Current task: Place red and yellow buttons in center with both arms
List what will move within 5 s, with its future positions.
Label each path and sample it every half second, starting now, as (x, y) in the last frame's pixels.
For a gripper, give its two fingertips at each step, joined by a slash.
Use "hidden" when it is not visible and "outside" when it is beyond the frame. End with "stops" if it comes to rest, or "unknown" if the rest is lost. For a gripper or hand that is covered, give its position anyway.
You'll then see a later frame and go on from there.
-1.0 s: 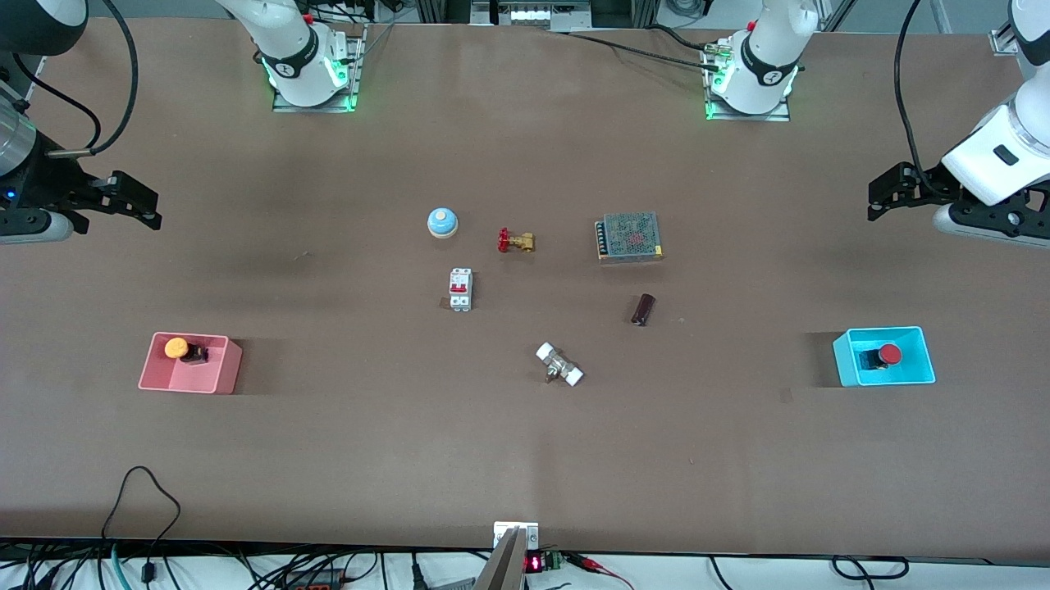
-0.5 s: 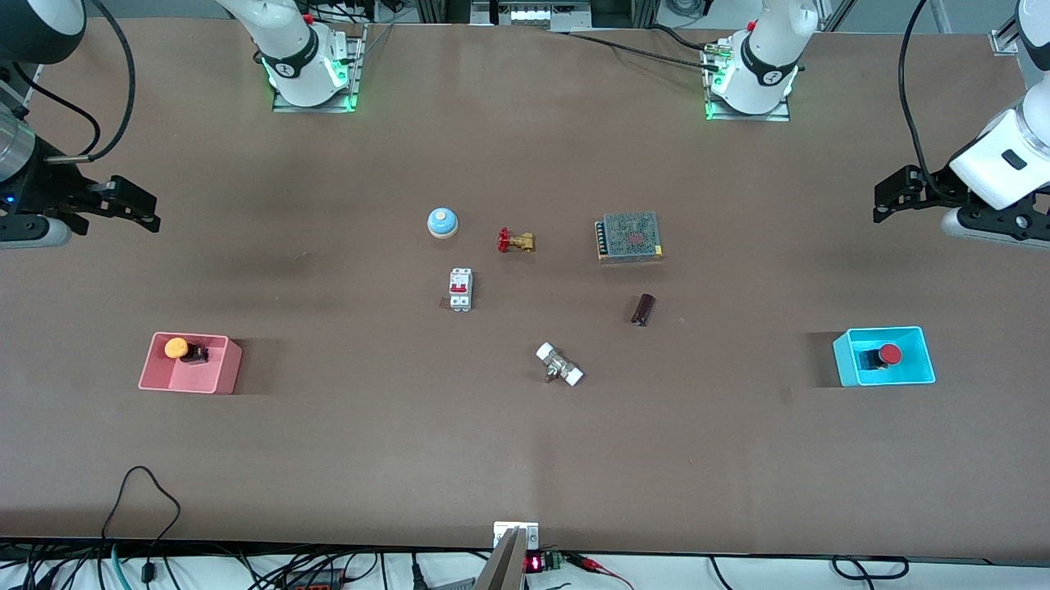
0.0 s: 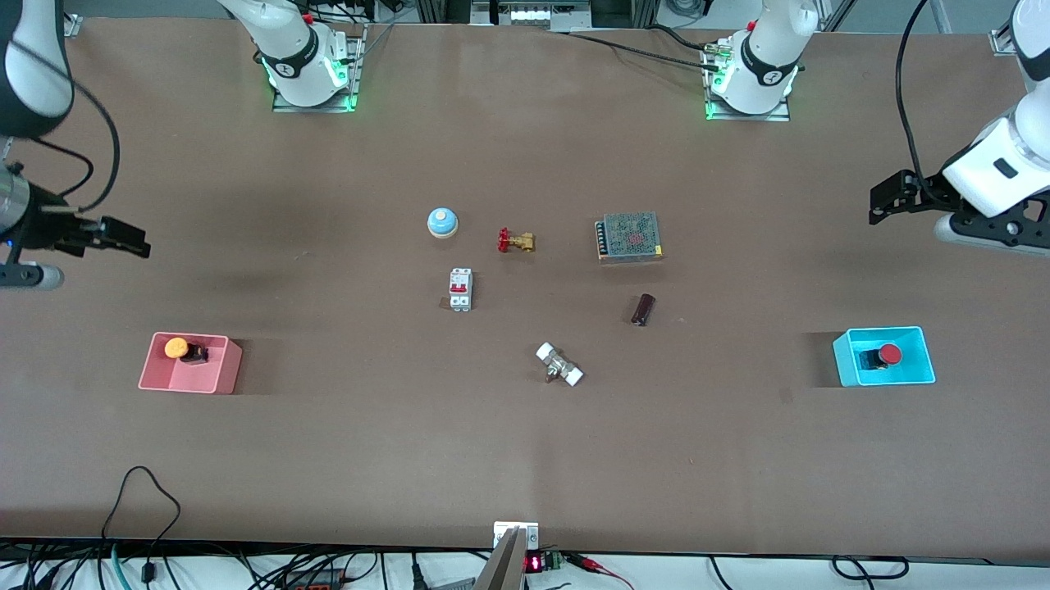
red push button: (884, 356) (884, 356) (884, 356) (884, 356) (884, 356) (884, 356) (884, 356) (884, 356) (890, 351) (873, 334) (778, 319)
robot's left gripper: (872, 220)/(937, 230) (868, 248)/(931, 258) (898, 304)/(957, 307) (876, 355)/(926, 355) (871, 357)/(917, 357) (871, 359)/(915, 358) (864, 358)/(900, 358) (868, 358)/(885, 358) (885, 356)/(903, 356) (866, 335)/(885, 337) (753, 316)/(771, 317)
robot's right gripper: (85, 251)/(145, 252) (93, 298)/(148, 291) (115, 325)/(166, 320) (131, 345)/(180, 338) (144, 353)/(192, 346) (152, 351)/(198, 343) (158, 352)/(203, 345) (163, 352)/(203, 345) (176, 351)/(196, 348) (175, 354)/(192, 350) (140, 344)/(159, 339)

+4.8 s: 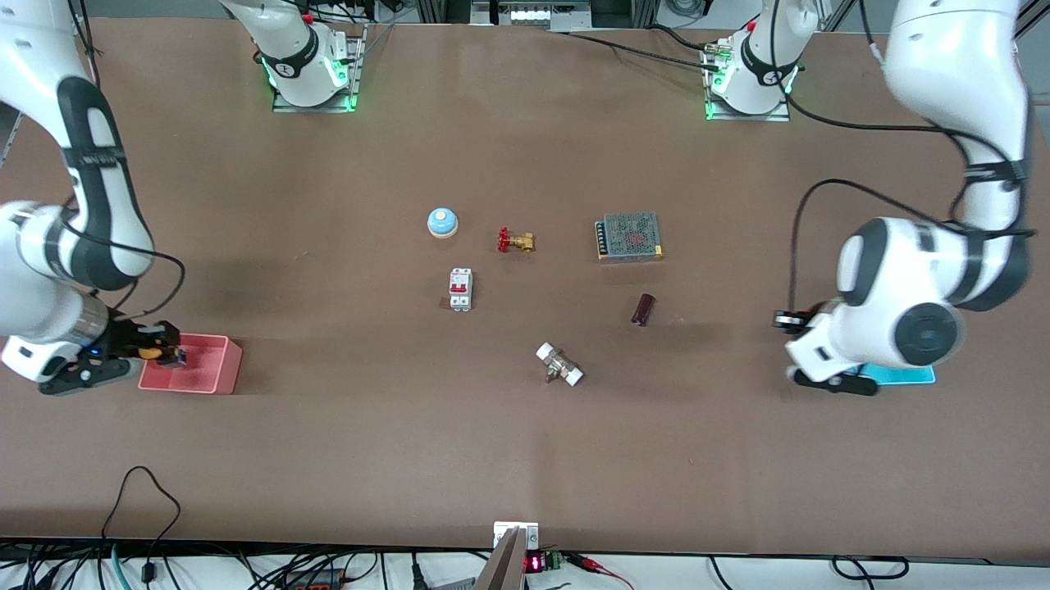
yellow push button: (157, 351) (218, 323) (278, 297) (318, 311) (331, 314) (338, 315) stops
red push button: (794, 321) (744, 314) (697, 306) stops
robot's left gripper: (783, 320)/(802, 323) (720, 311)/(736, 311) (691, 306)/(707, 305) (687, 304)/(710, 303) (679, 305)/(722, 302) (700, 315)/(747, 314) (750, 304)/(807, 308) (797, 244)/(863, 253) (830, 256)/(893, 268) (855, 249)/(921, 262) (864, 241)/(931, 253)
robot's right gripper: (152, 354)/(170, 349) (169, 312)/(188, 308) (267, 302)/(287, 300) (307, 318)/(325, 317) (326, 319)/(343, 317) (335, 319)/(351, 317) (317, 323)/(360, 318) (227, 318)/(278, 320) (129, 244)/(191, 249) (109, 202)/(175, 210) (112, 206)/(178, 214)

